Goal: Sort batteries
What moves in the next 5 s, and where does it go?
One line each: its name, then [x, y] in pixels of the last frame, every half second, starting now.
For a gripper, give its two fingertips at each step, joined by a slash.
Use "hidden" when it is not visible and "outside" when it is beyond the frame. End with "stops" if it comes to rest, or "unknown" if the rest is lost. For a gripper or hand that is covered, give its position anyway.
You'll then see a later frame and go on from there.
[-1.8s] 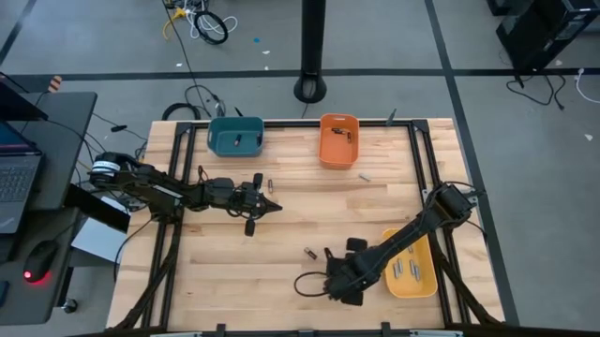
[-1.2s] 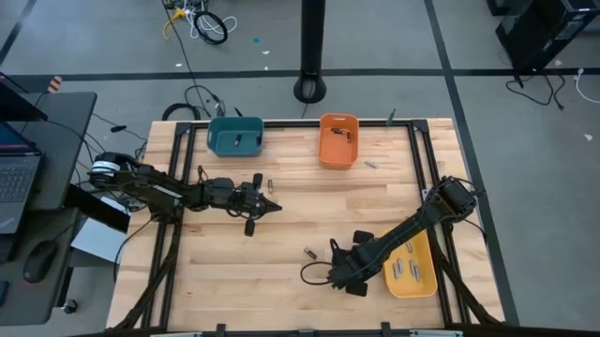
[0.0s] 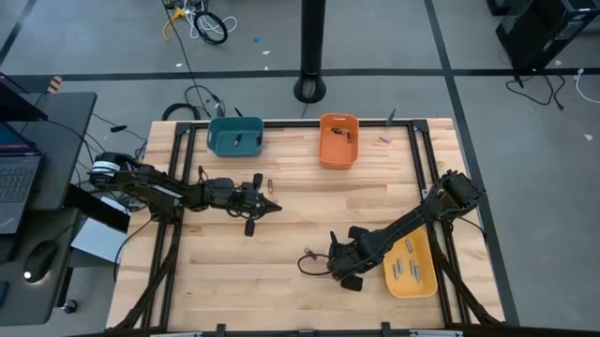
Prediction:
silver battery: [383, 139] [389, 131] [390, 129] [390, 129] [390, 129] hidden hidden hidden [390, 129] stops
robot's left gripper: [282, 209]/[282, 210] [282, 209]/[282, 210] [283, 208]/[282, 209] [284, 206]/[284, 207] [290, 208]/[288, 216] [291, 194]/[291, 202] [288, 173]/[289, 181] [286, 166]/[287, 174] stops
robot's right gripper: [351, 264]/[352, 260] [346, 262]/[346, 260] [333, 257]/[333, 254] [307, 233]/[307, 231] [289, 216]/[290, 213] [315, 156]/[316, 153] [333, 141]/[334, 139] [334, 151]/[335, 149] [333, 144]/[335, 138] [368, 119]/[368, 119] [388, 119]/[388, 119]

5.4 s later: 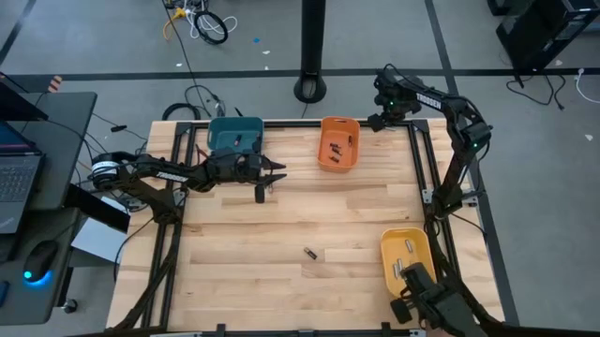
yellow bin: [409, 262] [409, 262] [409, 262] [409, 268] [409, 274] [409, 274] [409, 274] [409, 274] [409, 274] [409, 273] [395, 254]
robot's right gripper: [390, 124]/[391, 124] [392, 146]/[392, 146] [406, 188]/[406, 188] [396, 234]/[396, 234] [374, 187]/[374, 186] [388, 142]/[388, 142] [388, 148]/[389, 148] [397, 205]/[397, 205] [395, 243]/[395, 242] [390, 250]/[390, 250] [385, 223]/[385, 223]

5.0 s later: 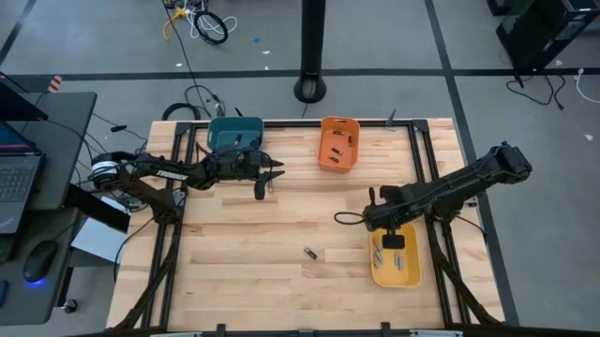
yellow bin: [395, 254] [392, 241] stops
robot's right gripper: [385, 223]/[385, 223] [377, 196]/[377, 196] [379, 134]/[379, 134] [388, 130]/[388, 130] [389, 127]/[389, 127] [388, 126]/[388, 126] [393, 130]/[393, 130] [393, 130]/[393, 130] [388, 138]/[389, 134] stops

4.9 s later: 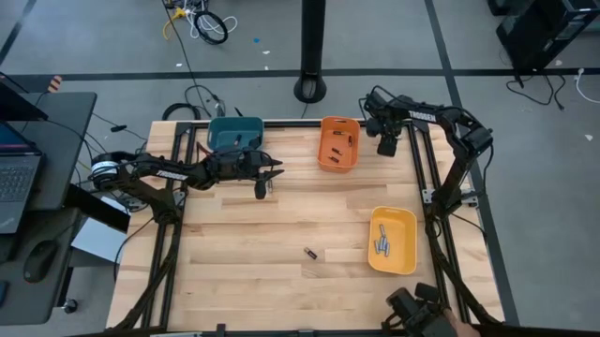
silver battery: hidden hidden [397, 138] [397, 138] [396, 138] [396, 138] [396, 138] [392, 150] [392, 149] hidden hidden
robot's right gripper: [390, 142]/[392, 135] [390, 142]/[392, 135] [388, 140]/[393, 136] [387, 137]/[396, 135] [383, 141]/[398, 137] [381, 143]/[394, 139] [382, 144]/[395, 138] [385, 154]/[397, 146] [388, 157]/[399, 148] [396, 152]/[396, 148] [393, 157]/[391, 149]

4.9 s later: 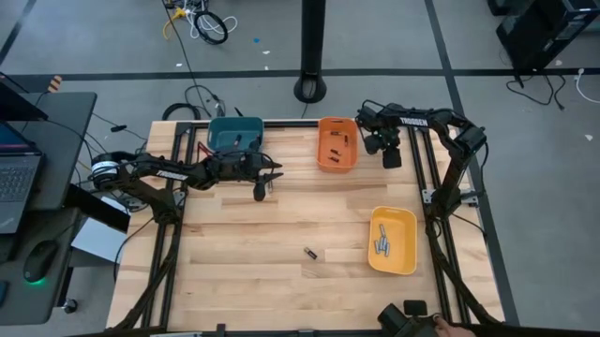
robot's right gripper: [393, 157]/[392, 149] [393, 159]/[392, 152] [392, 158]/[391, 155] [385, 154]/[385, 153] [383, 152]/[383, 151] [381, 155]/[382, 150] [381, 157]/[382, 153] [380, 156]/[380, 154] [377, 150]/[378, 149] [377, 143]/[378, 141] [369, 162]/[369, 162]

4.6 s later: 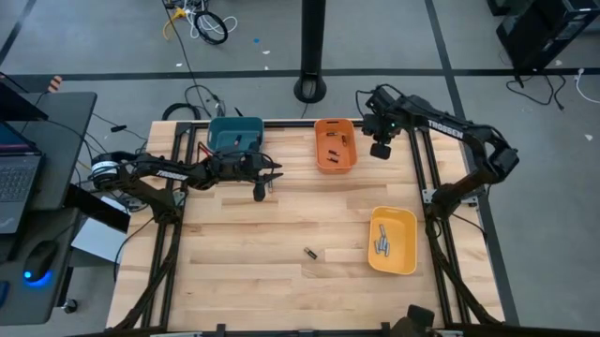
robot's left gripper: [282, 166]/[284, 174] [282, 166]/[284, 174] [282, 166]/[284, 174] [278, 170]/[280, 178] [269, 188]/[270, 196] [271, 180]/[273, 195] [282, 178]/[282, 182] stops
robot's right gripper: [376, 140]/[376, 139] [367, 169]/[367, 168] [369, 156]/[369, 155] [368, 146]/[368, 146] [358, 152]/[358, 152] [358, 157]/[358, 157] [363, 130]/[363, 130] [364, 128]/[364, 128] [366, 129]/[366, 129] [367, 133]/[369, 132] [369, 143]/[370, 137]

